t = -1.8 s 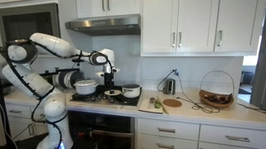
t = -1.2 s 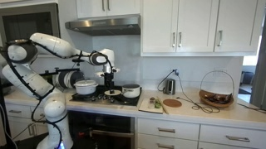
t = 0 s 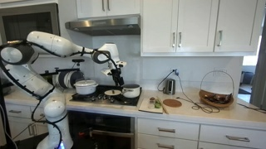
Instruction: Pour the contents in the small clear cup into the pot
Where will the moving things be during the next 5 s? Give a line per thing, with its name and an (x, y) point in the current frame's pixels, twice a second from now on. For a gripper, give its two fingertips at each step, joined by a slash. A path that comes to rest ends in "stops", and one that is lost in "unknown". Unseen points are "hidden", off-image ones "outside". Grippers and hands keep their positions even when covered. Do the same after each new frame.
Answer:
gripper: (122, 89)/(117, 86) (134, 90)/(128, 86) (142, 97)/(135, 92) (146, 101)/(139, 97) (148, 98)/(141, 95) (147, 101)/(140, 98) (147, 101)/(140, 98) (149, 102)/(141, 99) (148, 107)/(140, 104) (151, 104)/(143, 102) (155, 106)/(146, 104)

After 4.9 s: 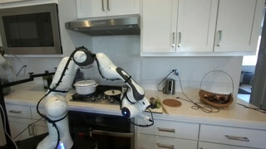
small clear cup: (152, 104) (152, 104) (152, 104) (152, 104) (153, 105) (154, 104) (155, 103) (153, 101) (151, 99) stops
gripper: (155, 105)/(147, 103) (154, 109)/(146, 107) (158, 109)/(149, 107) (158, 108)/(150, 106) (157, 108)/(152, 106) (158, 108)/(152, 106) (159, 106)/(153, 105) (157, 103)/(151, 103) (154, 99)/(148, 100) stops

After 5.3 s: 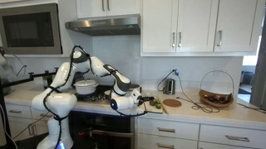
small clear cup: (150, 98) (150, 95) (147, 85) (145, 81) (143, 79) hidden hidden hidden hidden (130, 82) (130, 82)
gripper: (153, 98)/(148, 99) (152, 95)/(147, 96) (149, 86)/(144, 88) (146, 82)/(141, 84) (146, 80)/(141, 83) (143, 80)/(139, 83) (139, 80)/(135, 83) (136, 79)/(132, 83) (134, 82)/(130, 85) (135, 80)/(132, 84) (136, 80)/(133, 84)

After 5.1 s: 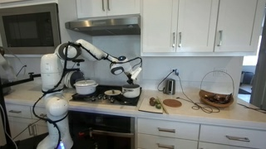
small clear cup: (130, 82) (131, 82) (131, 82) (132, 82) (133, 83) (135, 84) (137, 82) (138, 80) (137, 80) hidden hidden
gripper: (136, 80)/(133, 84) (136, 80)/(134, 85) (136, 79)/(134, 83) (136, 79)/(134, 83) (137, 81)/(136, 85) (138, 81)/(137, 85) (140, 80)/(140, 83) (141, 78)/(141, 81) (140, 79)/(139, 82) (139, 77)/(136, 81) (139, 73)/(136, 77)

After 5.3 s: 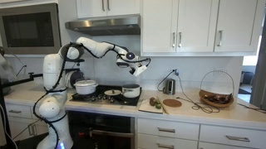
gripper: (139, 71)/(135, 74) (140, 72)/(134, 74) (139, 73)/(134, 75) (140, 74)/(135, 76) (144, 79)/(138, 81) (148, 83)/(142, 84) (151, 89)/(145, 89) (152, 94)/(146, 93) (154, 99)/(148, 98) (152, 103)/(146, 103) (150, 105)/(144, 105)

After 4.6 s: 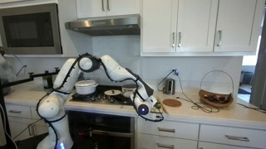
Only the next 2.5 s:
gripper: (152, 103)/(145, 103) (149, 106)/(143, 106) (151, 105)/(143, 105) (151, 104)/(142, 105) (152, 99)/(143, 99) (152, 90)/(143, 91)

